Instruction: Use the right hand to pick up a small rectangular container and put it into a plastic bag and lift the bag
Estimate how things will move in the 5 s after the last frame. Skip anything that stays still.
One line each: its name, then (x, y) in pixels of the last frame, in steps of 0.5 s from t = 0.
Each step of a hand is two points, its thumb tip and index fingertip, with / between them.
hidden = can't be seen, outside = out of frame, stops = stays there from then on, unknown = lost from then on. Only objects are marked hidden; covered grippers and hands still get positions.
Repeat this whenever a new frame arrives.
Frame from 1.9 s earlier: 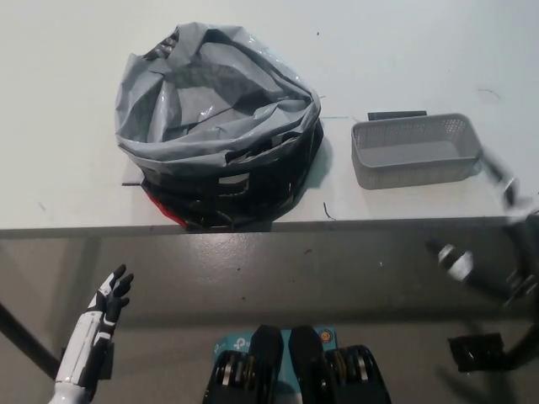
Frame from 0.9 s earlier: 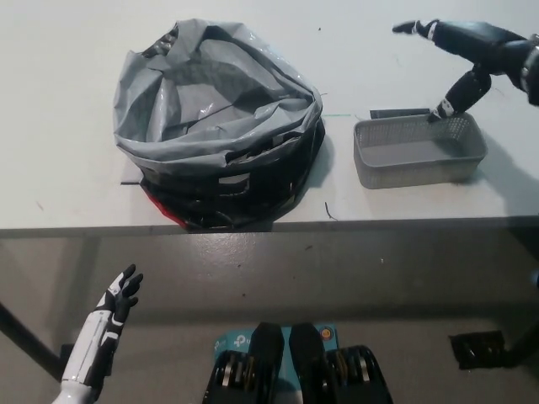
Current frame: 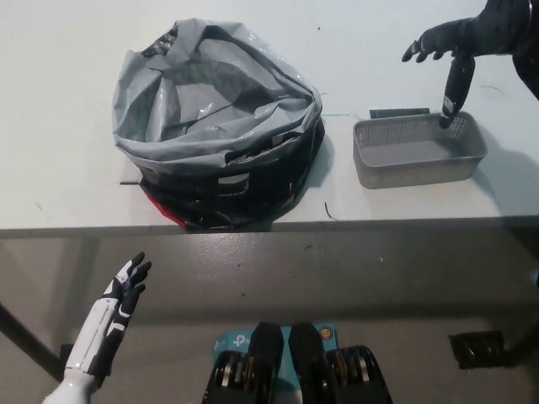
gray rectangular plastic basket: (418, 150) (418, 150) (418, 150) (418, 150) (418, 150) (418, 150) (417, 146) (413, 136) (410, 127) (411, 118) (405, 21)
left robot hand: (143, 286)/(142, 253) (145, 281)/(145, 248) (151, 286)/(152, 253) (151, 285)/(154, 253) (152, 284)/(155, 252) (153, 282)/(156, 250) stops
right robot hand: (443, 126)/(403, 60) (451, 145)/(412, 82) (456, 175)/(417, 115) (454, 163)/(413, 102) (445, 162)/(403, 101) (434, 168)/(391, 110) (427, 171)/(389, 115) (415, 165)/(386, 112) (395, 154)/(384, 105) (389, 146)/(370, 93) (378, 38)/(363, 15)

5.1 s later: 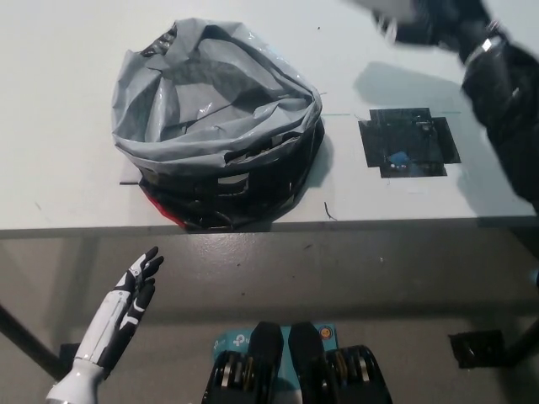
gray rectangular plastic basket: (404, 2) hidden hidden (189, 7) (182, 31) (157, 41) (149, 31) (202, 41) (209, 53) (203, 70) (198, 102)
left robot hand: (153, 279)/(157, 248) (151, 279)/(154, 248) (156, 284)/(156, 249) (157, 283)/(157, 248) (160, 279)/(162, 244) (165, 276)/(168, 241) (168, 274)/(172, 239) (171, 272)/(175, 238) (174, 262)/(178, 228) (176, 258)/(181, 225) (177, 252)/(180, 221)
right robot hand: (376, 17)/(362, 0) outside outside (142, 7)/(154, 0) (147, 36)/(159, 0) (118, 37)/(134, 0) (104, 19)/(128, 0) (167, 31)/(187, 0) (174, 46)/(190, 0) (166, 64)/(182, 0) (198, 103)/(197, 25)

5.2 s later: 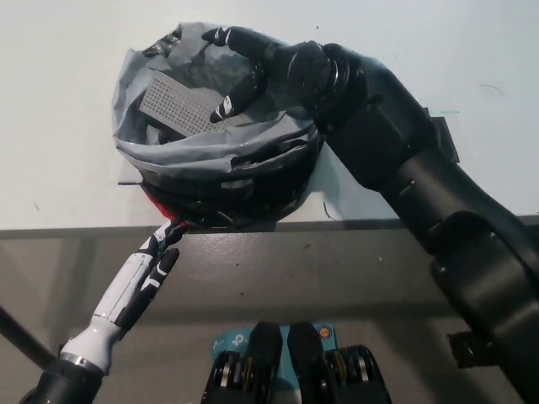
gray rectangular plastic basket: (196, 114) (192, 118) (191, 119) (192, 119) (193, 120) (193, 127) (194, 129) (178, 131) (163, 95) (157, 40) hidden
black and gray plastic bag: (219, 128) (219, 128) (219, 128) (219, 128) (220, 130) (222, 133) (221, 127) (213, 119) (204, 91) (189, 37) (164, 6)
left robot hand: (177, 250)/(179, 220) (177, 251)/(180, 220) (177, 255)/(181, 223) (178, 258)/(182, 226) (178, 265)/(181, 232) (178, 265)/(182, 232) (180, 261)/(183, 228) (180, 262)/(183, 229) stops
right robot hand: (211, 119)/(203, 35) (194, 42)/(217, 0) (214, 47)/(237, 2) (264, 95)/(257, 11) (271, 106)/(270, 35) (276, 108)/(286, 65) (272, 81)/(280, 45) (242, 32)/(248, 14) (221, 10)/(227, 0) outside outside

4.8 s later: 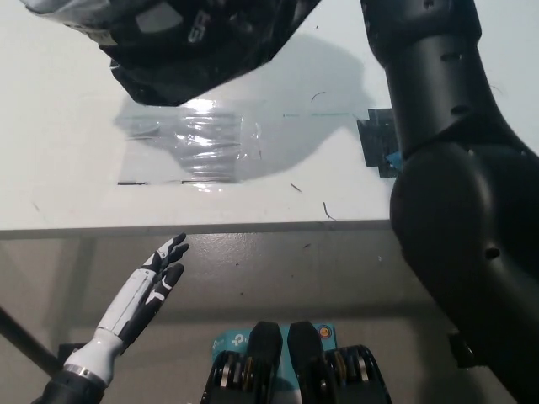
gray rectangular plastic basket: hidden hidden (143, 82) (152, 88) hidden (214, 109) stops
black and gray plastic bag: (173, 10) (152, 0) (176, 58) (195, 82) (228, 108) (244, 117) stops
left robot hand: (182, 265)/(184, 235) (188, 259)/(190, 226) (196, 261)/(193, 225) (198, 262)/(196, 226) (201, 264)/(199, 229) (202, 266)/(203, 233) (208, 280)/(206, 247) (211, 291)/(208, 256) (209, 292)/(205, 260) (203, 291)/(199, 262) (178, 265)/(173, 231)
right robot hand: outside outside outside outside (185, 6)/(202, 0) (254, 35)/(248, 0) (292, 14)/(303, 0) outside outside (355, 176)/(367, 44) (370, 273)/(408, 180)

